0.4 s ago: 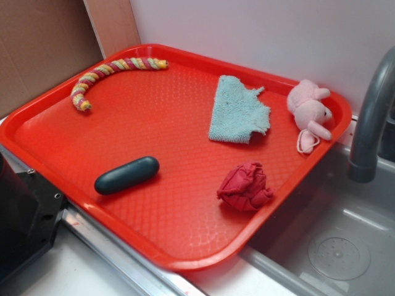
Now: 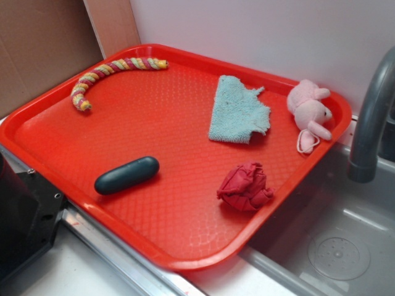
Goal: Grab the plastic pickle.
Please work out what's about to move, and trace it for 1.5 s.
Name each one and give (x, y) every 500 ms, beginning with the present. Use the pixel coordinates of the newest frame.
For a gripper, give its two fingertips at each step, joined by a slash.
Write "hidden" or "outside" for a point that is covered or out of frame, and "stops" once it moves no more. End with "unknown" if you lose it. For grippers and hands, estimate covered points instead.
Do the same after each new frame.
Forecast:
dark green plastic pickle: (127, 176) (127, 176) (124, 179) (117, 177)
robot's right gripper: outside (95, 60)/(120, 85) (127, 153)/(145, 182) (124, 174)/(136, 194)

